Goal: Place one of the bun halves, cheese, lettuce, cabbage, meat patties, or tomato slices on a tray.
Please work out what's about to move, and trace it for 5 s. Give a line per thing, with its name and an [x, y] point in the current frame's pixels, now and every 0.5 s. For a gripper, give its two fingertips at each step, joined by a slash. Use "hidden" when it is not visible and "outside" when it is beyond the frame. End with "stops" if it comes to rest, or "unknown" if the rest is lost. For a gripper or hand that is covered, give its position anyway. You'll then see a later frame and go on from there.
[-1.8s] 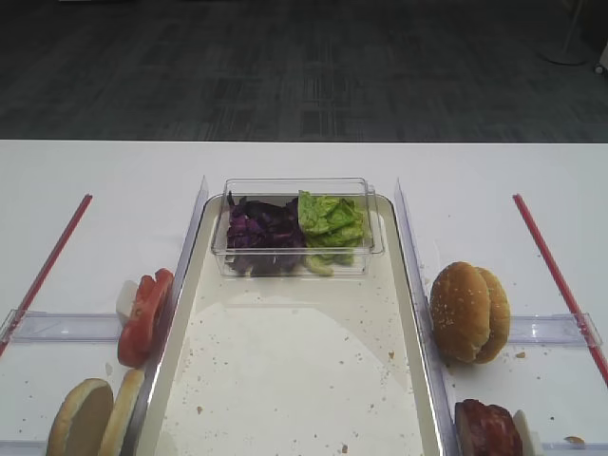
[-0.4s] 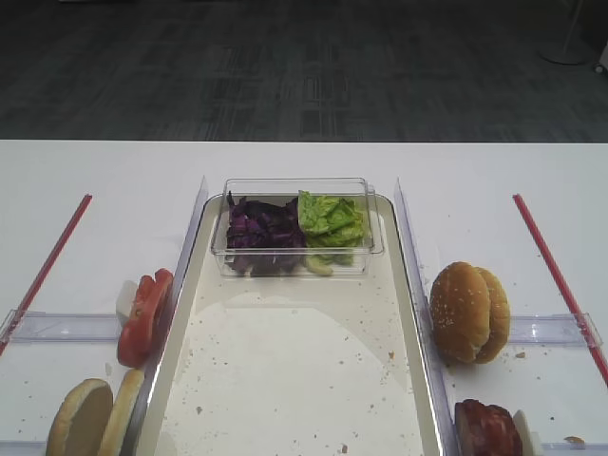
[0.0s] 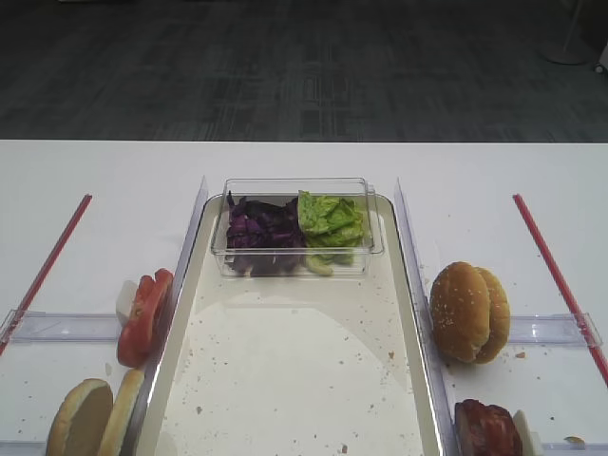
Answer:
robot's left gripper: outside outside outside outside/[13, 389] outside/[69, 415] [41, 442]/[121, 454] [69, 451]/outside [102, 422]/[171, 435] [114, 425]/[172, 437] [112, 423]/[165, 436] [115, 422]/[156, 431]

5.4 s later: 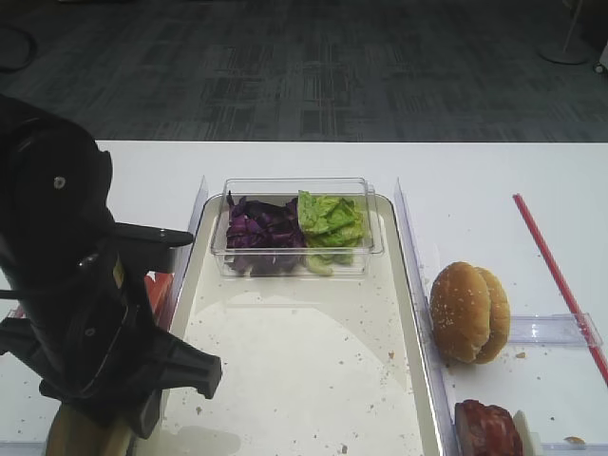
pale round bun half: [120, 421] [111, 424] [113, 417] [143, 373] [186, 329] [244, 338] [275, 353] [285, 357] [283, 364] [287, 365] [289, 361]
robot's left gripper: [120, 423]/[148, 428] [119, 423]/[132, 426] [120, 412]/[130, 414] [149, 341]/[159, 344] [182, 307]/[191, 310] [243, 319]/[251, 320] [274, 332]/[281, 332] [281, 342]/[287, 342] [276, 356]/[282, 356] [277, 351]/[283, 351] [276, 342]/[287, 342]

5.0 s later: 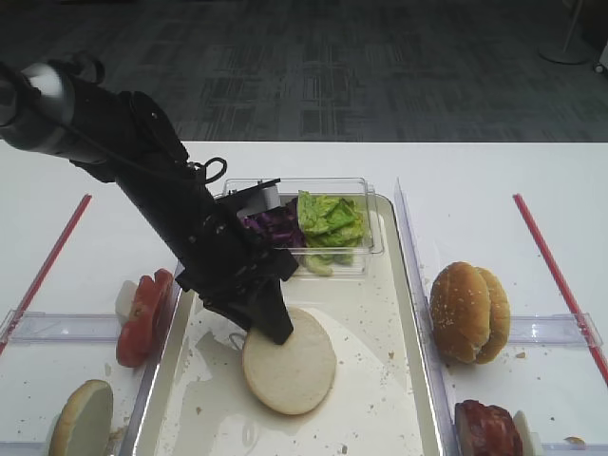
robot's left gripper: [276, 341]/[287, 341] [262, 339]/[283, 341] [257, 337]/[288, 340] [256, 290]/[287, 293] [204, 216]/[237, 226] [158, 201]/[192, 212] [78, 187]/[115, 193] [51, 185]/[89, 189] [30, 152]/[71, 157] outside/[19, 154] outside

